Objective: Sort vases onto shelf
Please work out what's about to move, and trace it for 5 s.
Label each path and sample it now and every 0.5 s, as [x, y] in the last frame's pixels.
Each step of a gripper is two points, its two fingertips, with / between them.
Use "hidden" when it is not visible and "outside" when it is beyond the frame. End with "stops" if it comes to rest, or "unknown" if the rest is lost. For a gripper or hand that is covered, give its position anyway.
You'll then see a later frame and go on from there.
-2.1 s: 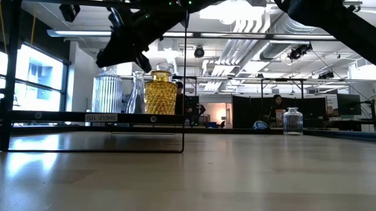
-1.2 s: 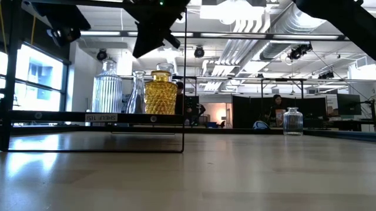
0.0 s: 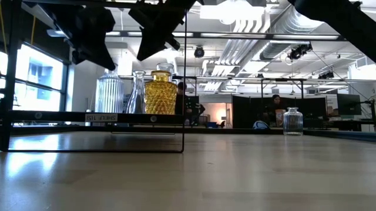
robot's left gripper: [114, 70]/[114, 70] [115, 72]/[115, 72] [111, 76]/[111, 76] [118, 69]/[118, 69] [119, 71]/[119, 71] [120, 71]/[120, 71] [126, 34]/[126, 34] [122, 27]/[122, 27] [127, 41]/[127, 41] [139, 56]/[139, 56] [139, 75]/[139, 75]
robot's right gripper: [139, 59]/[139, 59] [139, 59]/[139, 59] [139, 60]/[139, 60] [139, 60]/[139, 60] [139, 60]/[139, 60] [139, 59]/[139, 59] [142, 55]/[142, 55] [135, 42]/[135, 42] [140, 47]/[140, 47] [152, 33]/[152, 33] [169, 20]/[169, 20]

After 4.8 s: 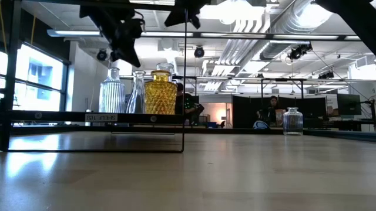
robot's left gripper: [139, 66]/[139, 66] [140, 79]/[140, 79] [142, 77]/[142, 77] [141, 76]/[141, 76] [141, 76]/[141, 76] [140, 59]/[140, 59] [120, 2]/[120, 2] outside outside outside outside
robot's right gripper: [165, 24]/[165, 24] [169, 20]/[169, 20] [169, 20]/[169, 20] [168, 19]/[168, 19] [166, 17]/[166, 17] [166, 17]/[166, 17] [164, 6]/[164, 6] outside outside outside outside

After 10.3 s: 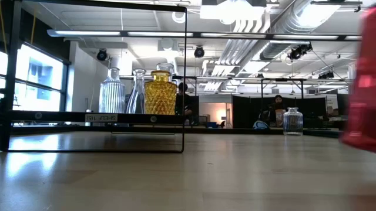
red glass vase: [365, 88] [318, 80] [271, 71] [224, 63] [200, 36] [175, 9] [168, 15] [152, 41] [147, 54] [147, 64] [157, 60]
robot's left gripper: outside outside outside outside outside outside [99, 12]/[99, 12] [122, 19]/[122, 19] [137, 44]/[137, 44] [136, 43]/[136, 43] [131, 36]/[131, 36]
robot's right gripper: outside [276, 39]/[276, 39] [245, 55]/[245, 55] [229, 28]/[229, 28] outside outside outside [167, 21]/[167, 21] [162, 37]/[162, 37] [161, 47]/[161, 47] [163, 38]/[163, 38]

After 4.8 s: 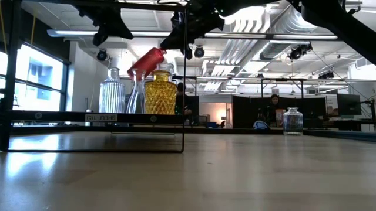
red glass vase: [147, 64] [171, 55] [197, 85] [224, 115] [245, 127] [263, 127] [270, 128] [279, 128] [292, 129] [293, 129] [284, 128]
short clear glass vase: [293, 122] [293, 122] [293, 122] [293, 122] [296, 122] [301, 122] stops
robot's left gripper: [132, 38]/[132, 38] [131, 36]/[131, 36] [131, 36]/[131, 36] [132, 35]/[132, 35] [132, 35]/[132, 35] [129, 28]/[129, 28] [124, 25]/[125, 25] [124, 25]/[124, 25] [125, 20]/[125, 20] [124, 12]/[124, 12] [123, 8]/[123, 8]
robot's right gripper: [161, 45]/[161, 45] [179, 35]/[179, 35] [197, 42]/[197, 42] [194, 57]/[194, 57] [215, 76]/[215, 76] [236, 97]/[236, 97] [247, 104]/[247, 104] [249, 100]/[248, 103] [245, 100]/[245, 102] [231, 69]/[238, 72] [264, 25]/[267, 30]

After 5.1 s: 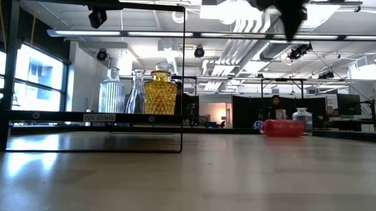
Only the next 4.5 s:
red glass vase: [282, 128] [276, 128] [276, 128] [276, 128] [275, 128] [280, 128] [282, 128] [286, 129] [278, 126] [250, 114]
robot's left gripper: [123, 8]/[123, 8] [131, 1]/[131, 1] [133, 2]/[133, 2] stops
robot's right gripper: [285, 37]/[288, 42] [308, 88]/[303, 92] [267, 109]/[263, 109] [281, 113]/[275, 115] [264, 116]/[255, 116] [267, 124]/[259, 124] [268, 132]/[261, 132] [269, 135]/[265, 135] [264, 134]/[261, 134] [229, 111]/[228, 111]

